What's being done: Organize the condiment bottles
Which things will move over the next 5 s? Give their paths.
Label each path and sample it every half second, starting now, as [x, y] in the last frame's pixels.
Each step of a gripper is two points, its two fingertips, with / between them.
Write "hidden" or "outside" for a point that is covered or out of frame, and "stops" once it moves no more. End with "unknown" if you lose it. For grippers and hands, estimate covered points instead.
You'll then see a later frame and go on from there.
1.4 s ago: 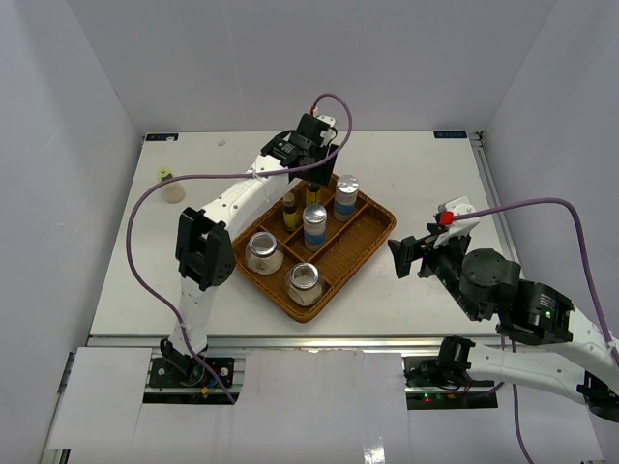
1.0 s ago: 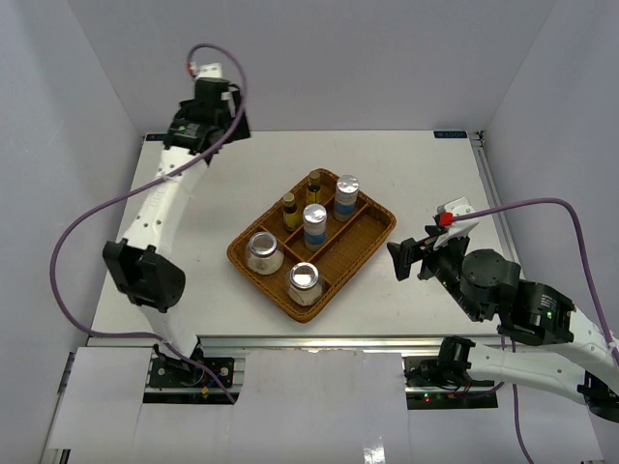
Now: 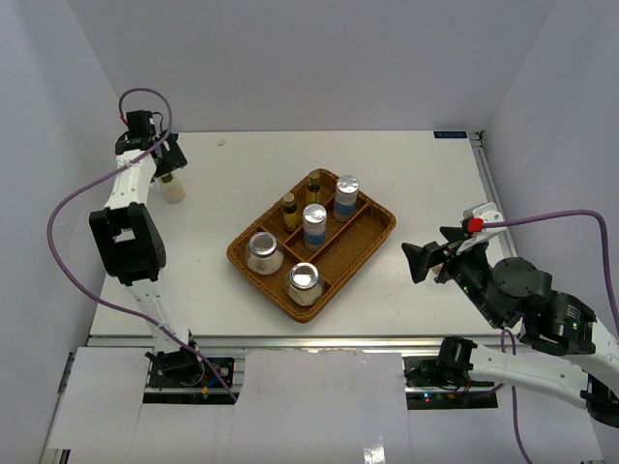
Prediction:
yellow-capped spice bottle: [170, 186] [170, 186] [171, 186] [190, 174] [225, 152] [284, 163] [337, 197] [342, 240] [340, 248] [339, 253] [339, 253]
robot's left gripper: [154, 179]/[180, 167] [157, 182]/[180, 171] [159, 181]/[176, 173] [161, 182]/[176, 175] [213, 161]/[230, 158] [272, 139]/[292, 142] [327, 191]/[345, 201] [334, 228]/[350, 238] [333, 242]/[349, 252] [333, 243]/[348, 253] [327, 237]/[354, 254]
robot's right gripper: [402, 243]/[439, 227] [405, 240]/[443, 225] [407, 239]/[445, 225] [407, 237]/[446, 225] [393, 239]/[432, 229] [407, 215]/[444, 215] [437, 208]/[470, 220] [438, 225]/[469, 239] [433, 238]/[463, 252] [434, 241]/[464, 254] [435, 244]/[465, 257]

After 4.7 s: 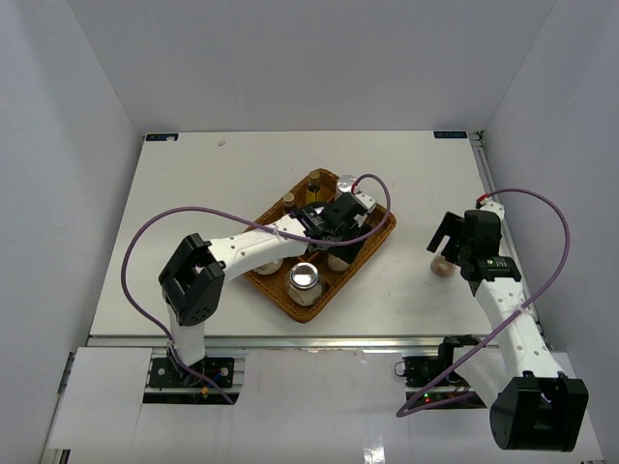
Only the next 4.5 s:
pink-capped spice bottle: [447, 258] [447, 258] [446, 258] [445, 247] [406, 221] [370, 219] [362, 232] stops
robot's left gripper: [331, 242]/[352, 255] [331, 227]/[359, 244] [319, 192]/[351, 208] [234, 166]/[276, 170] [235, 181]/[277, 186] [222, 182]/[263, 186] [223, 184]/[265, 186] [233, 185]/[274, 188] [246, 175]/[287, 180] [270, 208]/[306, 216]
robot's right gripper: [435, 242]/[465, 255] [434, 246]/[464, 259] [435, 247]/[464, 259] [442, 243]/[459, 250] [394, 206]/[413, 207] [363, 218]/[380, 216] [357, 229]/[374, 227] [351, 234]/[381, 229] [367, 194]/[401, 191] [388, 212]/[421, 210]

